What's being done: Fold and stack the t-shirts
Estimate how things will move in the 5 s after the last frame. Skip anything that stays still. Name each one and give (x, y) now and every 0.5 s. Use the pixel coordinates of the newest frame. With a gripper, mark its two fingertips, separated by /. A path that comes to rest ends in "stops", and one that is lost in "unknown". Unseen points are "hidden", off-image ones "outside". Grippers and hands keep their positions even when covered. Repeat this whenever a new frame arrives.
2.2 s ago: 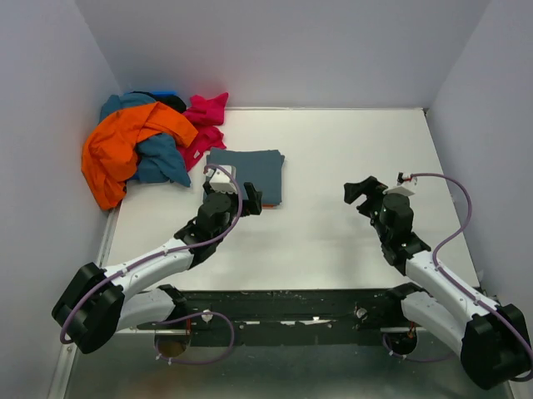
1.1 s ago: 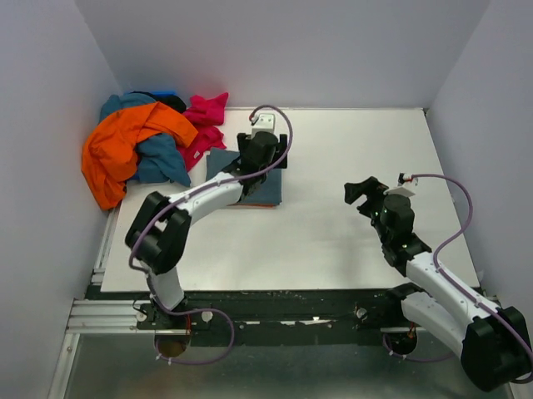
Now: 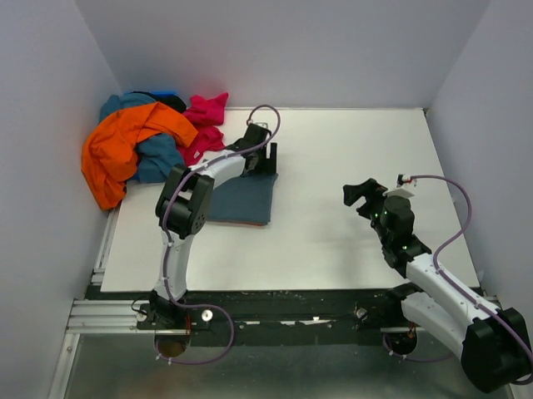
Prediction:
folded blue-gray t-shirt stack: (235, 197) (214, 226) (208, 232) (208, 232) (199, 234) (171, 241) (165, 242) stops
orange t-shirt: (127, 147) (127, 147) (127, 147) (127, 147) (127, 147) (127, 147) (127, 147) (127, 147) (128, 146) (135, 141) (186, 122)
robot's left gripper: (248, 170)/(271, 171) (220, 199)/(245, 200) (247, 181)/(272, 181) (257, 218)/(280, 216) (244, 226)/(268, 223) (206, 225)/(229, 215) (212, 208)/(236, 201) (165, 149)/(188, 131) (113, 168)/(128, 146) (125, 157)/(125, 157) (167, 76)/(167, 76)
robot's right gripper: (347, 185)/(367, 195) (346, 186)/(366, 195) (346, 186)/(366, 196) (346, 186)/(366, 196) (346, 186)/(366, 196) (346, 186)/(366, 196) (346, 186)/(366, 195) (349, 187)/(368, 196) (345, 195)/(364, 204) stops

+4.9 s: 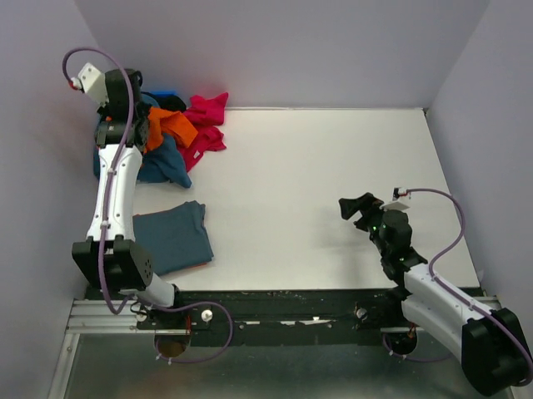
orange t-shirt: (147, 131) (298, 98) (301, 148) (303, 194) (303, 194) (303, 194) (307, 189) (311, 182) (316, 188) (321, 196) (325, 199)
robot's left gripper: (133, 107)/(133, 107) (276, 54)/(279, 53) (232, 165)/(259, 160) (247, 192)/(269, 192) (260, 194)/(280, 198) (276, 197)/(276, 197) (266, 191)/(266, 191) (246, 158)/(246, 158) (217, 125)/(217, 125) (215, 144)/(215, 144) (238, 138)/(248, 136)
robot's right gripper: (342, 199)/(361, 207) (348, 195)/(367, 204) (356, 197)/(376, 206) (363, 201)/(378, 211) (363, 218)/(376, 229) (365, 220)/(377, 231) (373, 226)/(373, 226) (402, 170)/(402, 170) (424, 143)/(424, 143) (433, 149)/(433, 149) (403, 163)/(403, 163)

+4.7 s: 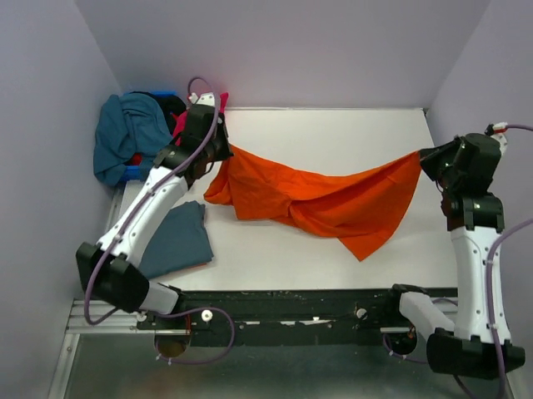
orange t-shirt: (323, 199) (326, 198) (329, 197) (329, 197) (329, 197) (329, 197) (328, 197) (317, 172) (350, 168) (390, 191) (389, 199)
robot's left gripper: (228, 146)/(228, 146) (233, 137)/(250, 134) (225, 177)/(238, 173) (233, 198)/(245, 193) (236, 205)/(248, 201) (245, 202)/(245, 202) (245, 186)/(245, 186) (239, 102)/(239, 102) (189, 51)/(189, 51) (252, 150)/(258, 147) (311, 167)/(332, 165)
robot's right gripper: (423, 151)/(423, 151) (404, 159)/(404, 159) (408, 159)/(408, 159) (406, 161)/(406, 161) (406, 161)/(406, 161) (406, 161)/(406, 161) (405, 161)/(405, 161) (398, 117)/(398, 117) (430, 93)/(430, 93) (405, 137)/(405, 137) (426, 153)/(426, 153)

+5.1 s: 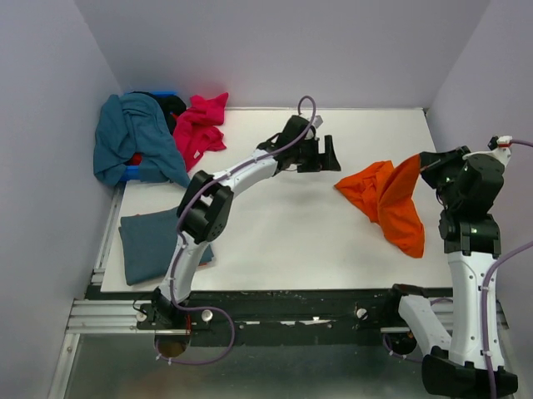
orange t-shirt: (389, 200) (388, 201) (372, 196) (335, 196) (314, 199) (311, 202) (311, 203) (311, 203) (309, 198) (301, 182) (299, 151)
robot's left gripper: (319, 170)/(339, 169) (332, 186)/(349, 184) (334, 193)/(334, 193) (272, 196)/(272, 196) (238, 231)/(248, 228) (243, 200)/(261, 196) (252, 201)/(265, 198) (259, 194)/(267, 192) (265, 184)/(265, 184) (249, 108)/(249, 108) (198, 29)/(198, 29)
robot's right gripper: (425, 153)/(425, 153) (422, 156)/(422, 156) (419, 158)/(419, 158) (406, 167)/(406, 167) (418, 139)/(418, 139) (399, 160)/(399, 160) (397, 159)/(397, 159) (397, 158)/(397, 158) (397, 158)/(397, 158) (407, 122)/(407, 122) (425, 91)/(425, 91)

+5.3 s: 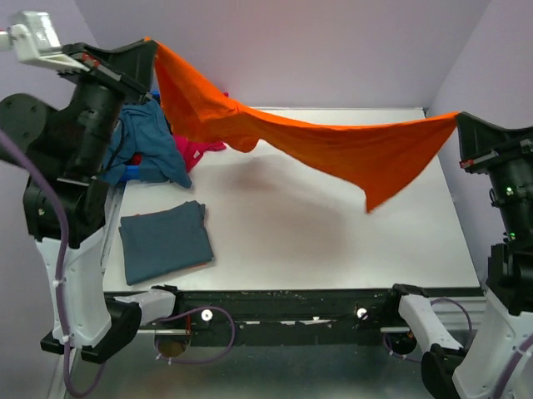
orange t-shirt: (298, 131) (297, 131) (297, 129) (296, 127) (301, 143) (307, 161) (312, 177) (314, 173) (315, 169) stops
robot's left gripper: (151, 38)/(151, 38) (204, 24)/(204, 24) outside (226, 109)/(226, 109) (240, 167)/(240, 167) (232, 200)/(232, 200) (239, 196)/(239, 196) (247, 166)/(247, 166) (250, 145)/(250, 145) (248, 144)/(248, 144) (246, 143)/(246, 143)
robot's right gripper: (462, 111)/(462, 111) (414, 101)/(414, 101) (443, 37)/(443, 37) (391, 129)/(391, 129) (391, 187)/(391, 187) (412, 220)/(412, 220) (401, 233)/(401, 233) (404, 209)/(404, 209) (404, 196)/(404, 196) (400, 188)/(400, 188) (399, 186)/(399, 186)

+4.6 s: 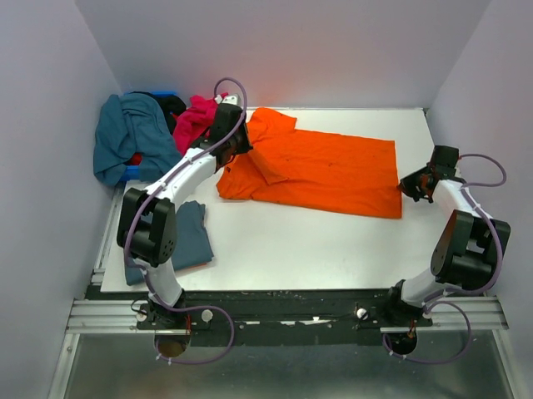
robot's left gripper: (248, 143)/(248, 143) (247, 142)/(247, 142) (255, 138)/(255, 138) (263, 132)/(263, 132) (248, 140)/(264, 136) (222, 175)/(238, 168) (214, 176)/(229, 167) (218, 176)/(232, 168) (227, 178)/(227, 178) (217, 183)/(217, 183) (211, 188)/(222, 181)
robot's right gripper: (400, 187)/(400, 187) (399, 186)/(399, 186) (398, 185)/(398, 185) (398, 185)/(398, 185) (401, 179)/(405, 186) (397, 210)/(400, 217) (397, 213)/(399, 220) (401, 213)/(401, 213) stops

